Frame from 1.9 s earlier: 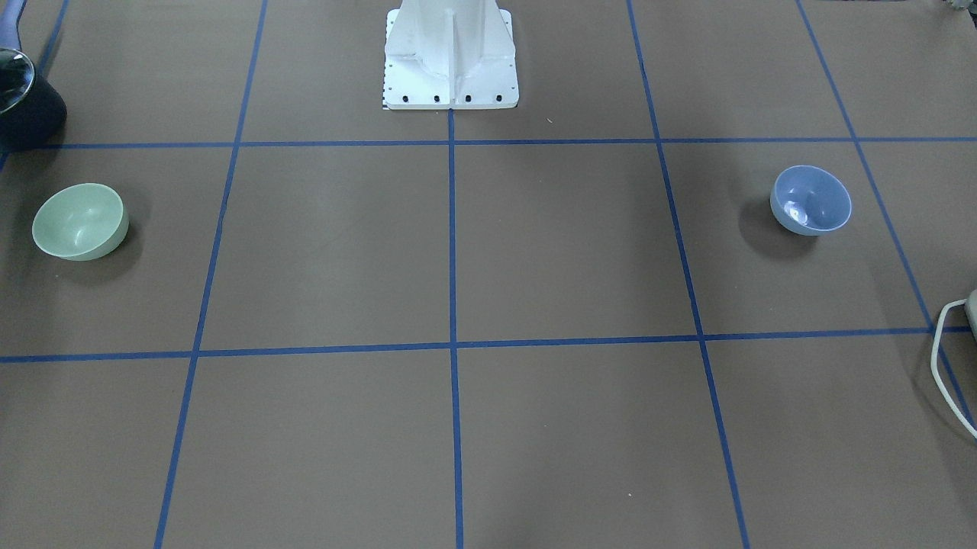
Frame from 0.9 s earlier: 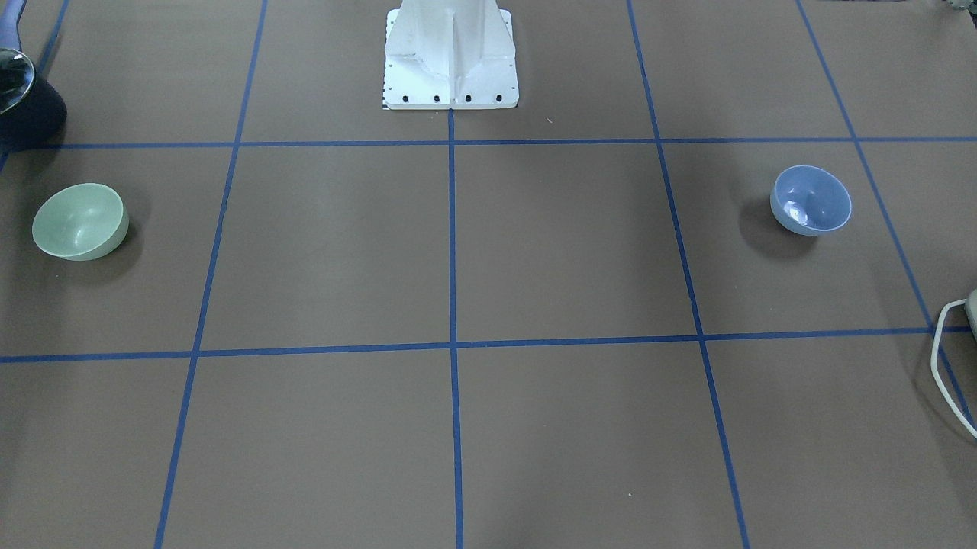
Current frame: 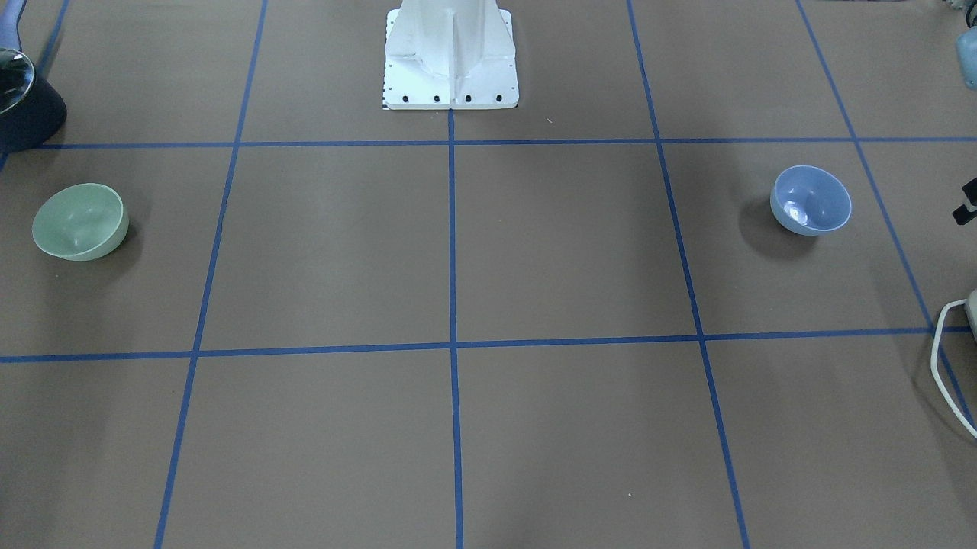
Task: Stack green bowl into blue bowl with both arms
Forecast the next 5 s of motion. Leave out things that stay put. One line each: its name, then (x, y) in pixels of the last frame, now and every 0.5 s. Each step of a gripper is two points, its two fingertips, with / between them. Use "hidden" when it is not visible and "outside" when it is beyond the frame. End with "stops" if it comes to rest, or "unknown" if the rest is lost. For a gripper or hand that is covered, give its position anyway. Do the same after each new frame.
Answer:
blue bowl: (811, 200) (811, 200) (811, 200) (811, 200) (811, 200) (811, 200) (809, 200) (789, 197) (768, 195) (684, 199) (561, 207)
robot's left gripper: outside/(962, 220) (955, 247)/(903, 244) (935, 234)/(887, 230) (904, 232)/(857, 229) (882, 221)/(837, 216) (871, 212)/(828, 207) (847, 215)/(830, 213) (837, 215)/(834, 215) (810, 207)/(807, 206) (724, 212)/(722, 212) (590, 211)/(588, 211)
robot's right gripper: outside (57, 251)/outside (69, 216)/(9, 232) (35, 213)/outside (34, 216)/outside (35, 218)/outside (35, 219)/outside (36, 221)/outside (35, 223)/outside (33, 227)/outside (32, 232)/outside

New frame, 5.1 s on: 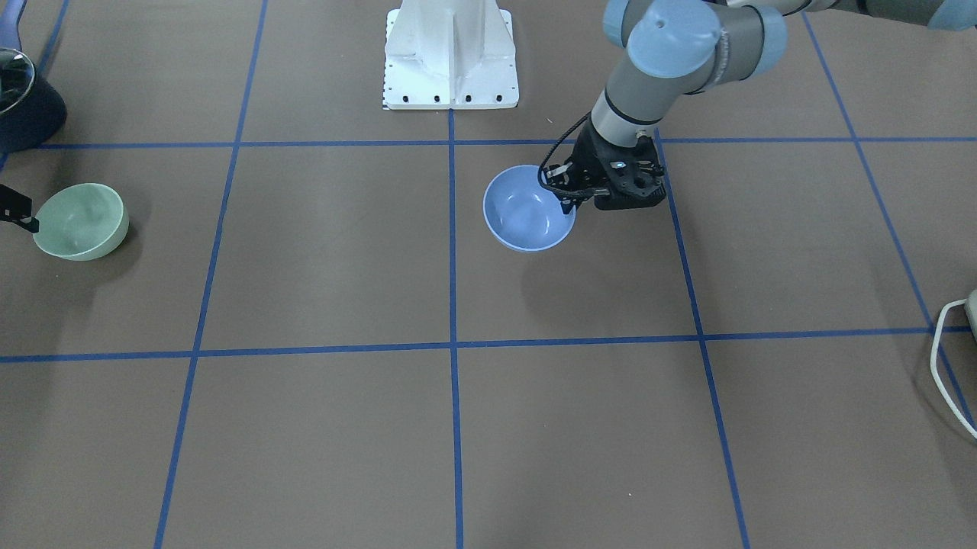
blue bowl: (528, 209) (499, 213) (496, 216) (495, 217) (490, 219) (479, 221) (465, 227) (460, 232) (454, 237) stops
green bowl: (79, 221) (79, 221) (79, 221) (79, 221) (83, 224) (90, 231) (100, 236) (105, 243) (111, 249) (116, 254) (160, 265)
robot's left gripper: (567, 211)/(565, 211) (536, 215)/(533, 216) (536, 216)/(533, 217) (534, 217)/(531, 218) (531, 219)/(528, 220) (518, 221)/(516, 221) (497, 229)/(494, 229) (488, 237)/(486, 237) (490, 237)/(486, 237) (499, 229)/(471, 232) (556, 212)/(506, 211)
robot's right gripper: (36, 232)/outside (77, 242)/(20, 252) (78, 236)/(22, 247) (71, 237)/(28, 245) (57, 243)/(48, 245) (59, 245)/(55, 245) (69, 255)/(66, 256) (77, 263)/(74, 263) (78, 264)/(75, 264) (80, 266)/(77, 266) (107, 278)/(104, 278)

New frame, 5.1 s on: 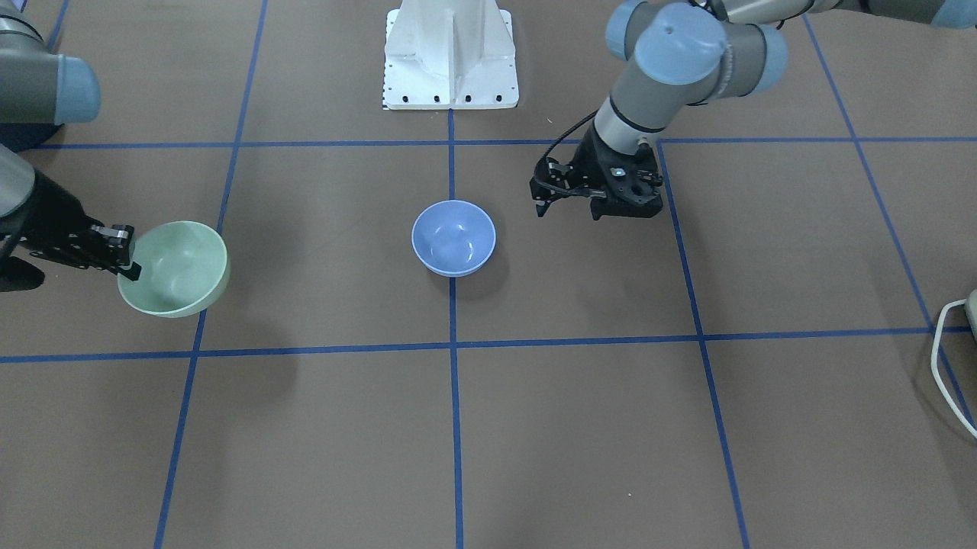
green bowl: (174, 268) (265, 248) (356, 228) (429, 216) (453, 226) (459, 239) (455, 235) stops
robot's left gripper: (589, 217)/(539, 214) (740, 231)/(688, 221) (853, 233)/(797, 222) (919, 236)/(862, 223) (943, 230)/(885, 215) stops
robot's right gripper: (135, 280)/(132, 280) (282, 250)/(278, 250) (355, 227)/(352, 227) (391, 222)/(388, 223) (416, 233)/(413, 233) (424, 248)/(421, 248) (426, 244)/(423, 244) (415, 238)/(412, 238) (414, 235)/(411, 235) (416, 233)/(413, 233) (420, 236)/(395, 239)

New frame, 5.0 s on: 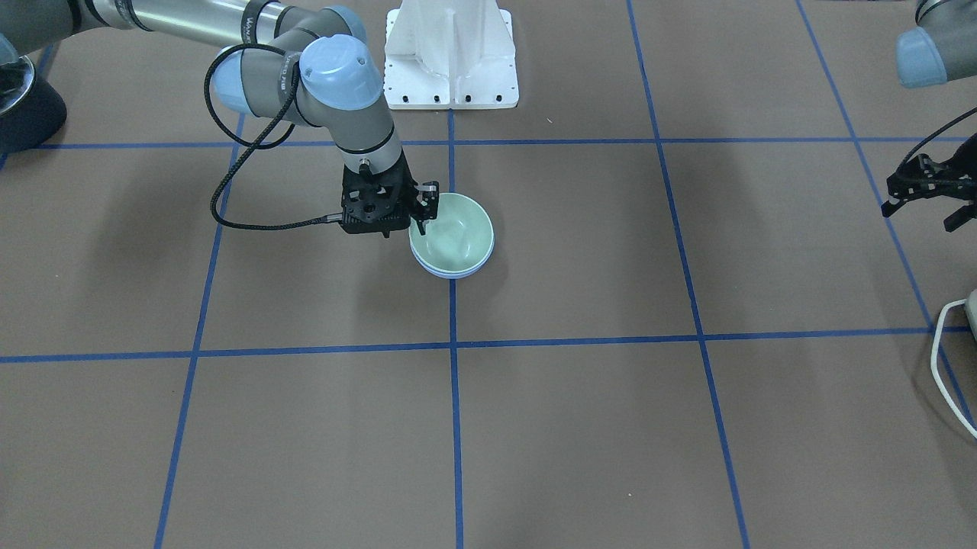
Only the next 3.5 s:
robot's left gripper: (944, 228)/(886, 214) (944, 227)/(886, 213) (958, 227)/(899, 214) outside/(948, 215) outside outside stops
robot's right gripper: (420, 236)/(395, 239) (409, 253)/(352, 259) (272, 311)/(204, 324) (97, 360)/(21, 378) outside outside outside outside

